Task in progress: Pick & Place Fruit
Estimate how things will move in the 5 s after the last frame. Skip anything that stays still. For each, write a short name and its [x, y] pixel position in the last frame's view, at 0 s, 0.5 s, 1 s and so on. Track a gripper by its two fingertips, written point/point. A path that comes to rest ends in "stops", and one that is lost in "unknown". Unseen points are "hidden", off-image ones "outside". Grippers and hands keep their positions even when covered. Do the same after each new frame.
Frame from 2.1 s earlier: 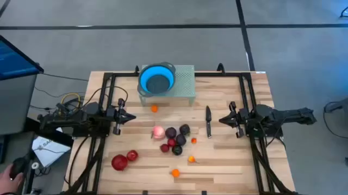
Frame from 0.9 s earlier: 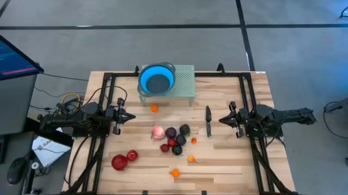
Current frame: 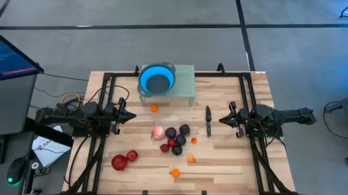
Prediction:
pink peach: [158, 133] [158, 133] [159, 133] [160, 133] [160, 133] [159, 134] [157, 135] [152, 116] [147, 68] [153, 68] [158, 74]
robot's left gripper: [137, 116]/[137, 117] [150, 132]/[150, 134] [153, 130]/[151, 142] [153, 125]/[157, 137] [159, 128]/[164, 139] [161, 130]/[165, 139] [159, 131]/[161, 141] [145, 107]/[149, 120] [143, 62]/[152, 72] [150, 63]/[157, 72] [155, 67]/[161, 77]

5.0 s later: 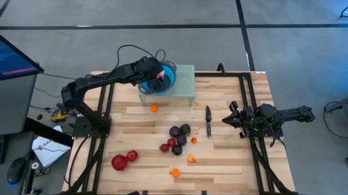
robot's left gripper: [155, 67]/[161, 77] [153, 68]/[159, 77] [154, 69]/[160, 78] [154, 69]/[161, 80] [147, 60]/[156, 72] [147, 91]/[151, 105] [155, 120]/[157, 133] [153, 130]/[156, 142] [151, 128]/[155, 139] stops
robot's right gripper: [222, 121]/[222, 120] [222, 121]/[222, 120] [222, 121]/[222, 120] [222, 121]/[222, 120] [223, 120]/[222, 120] [224, 113]/[224, 113] [217, 120]/[217, 119] [198, 127]/[198, 126] [206, 128]/[212, 123] [207, 128]/[211, 125] [211, 129]/[213, 127]

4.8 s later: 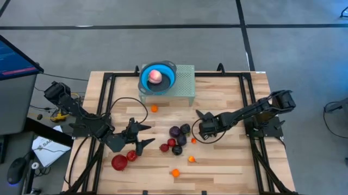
black knife: [207, 121] [208, 120] [194, 84] [186, 81] [183, 79] stops
robot's right gripper: [208, 128]/[210, 126] [208, 126]/[210, 125] [193, 92]/[195, 91] [182, 85]/[185, 85] [181, 84]/[183, 84] [181, 83]/[184, 84] [181, 83]/[184, 84] [184, 84]/[189, 82] [196, 127]/[197, 121] [195, 140]/[195, 134] [194, 140]/[194, 138]

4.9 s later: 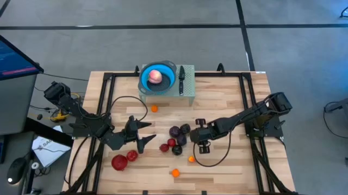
small red-orange fruit: hidden hidden [167, 115] [162, 80] [162, 76] hidden hidden [164, 77] stops
robot's left gripper: [152, 124]/[156, 135] [152, 124]/[156, 135] [152, 124]/[156, 135] [152, 124]/[156, 134] [152, 124]/[156, 134] [152, 124]/[156, 134] [152, 124]/[156, 134] [152, 126]/[156, 136] [154, 128]/[157, 139] [164, 141]/[163, 153] [163, 142]/[162, 154]
robot's right gripper: [194, 140]/[194, 137] [195, 140]/[195, 140] [168, 116]/[168, 116] [163, 76]/[163, 76] [164, 77]/[165, 77] [164, 76]/[165, 75] [164, 72]/[165, 69] [174, 94]/[175, 91] [193, 123]/[194, 121] [190, 135]/[190, 133] [185, 137]/[186, 135]

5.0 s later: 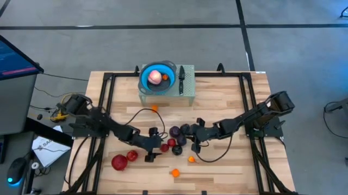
red plum: [164, 148] [164, 150] [163, 146] [162, 137] [160, 139] [160, 140] [161, 142] [168, 138] [172, 134] [172, 129] [172, 125]
robot's left gripper: [163, 142]/[162, 154] [164, 145]/[163, 154] [163, 148]/[163, 153] [162, 137]/[161, 142] [161, 140]/[160, 145] [161, 140]/[160, 145] [161, 140]/[160, 145] [164, 126]/[161, 140] [166, 126]/[167, 140] [172, 121]/[174, 132] [175, 120]/[176, 129]
robot's right gripper: [185, 137]/[186, 135] [182, 134]/[182, 132] [176, 136]/[176, 132] [172, 144]/[169, 131] [163, 147]/[157, 135] [161, 147]/[156, 137] [161, 148]/[157, 140] [169, 148]/[166, 141] [172, 128]/[169, 122] stops

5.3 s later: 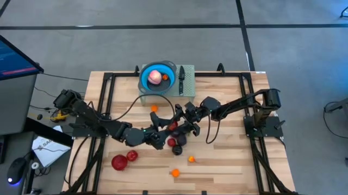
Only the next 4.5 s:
red plum: [172, 125] [171, 122] [161, 127] [151, 92] [150, 82] [151, 82] [151, 83] [152, 84] stops
robot's left gripper: [175, 121]/[176, 129] [172, 118]/[175, 126] [163, 122]/[164, 129] [145, 91]/[149, 97] [145, 75]/[150, 80] [146, 74]/[150, 79] [144, 77]/[149, 83] [145, 76]/[151, 82] [145, 72]/[151, 79] [141, 67]/[147, 75]
robot's right gripper: [173, 129]/[168, 123] [175, 123]/[169, 117] [175, 131]/[171, 125] [174, 147]/[170, 139] stops

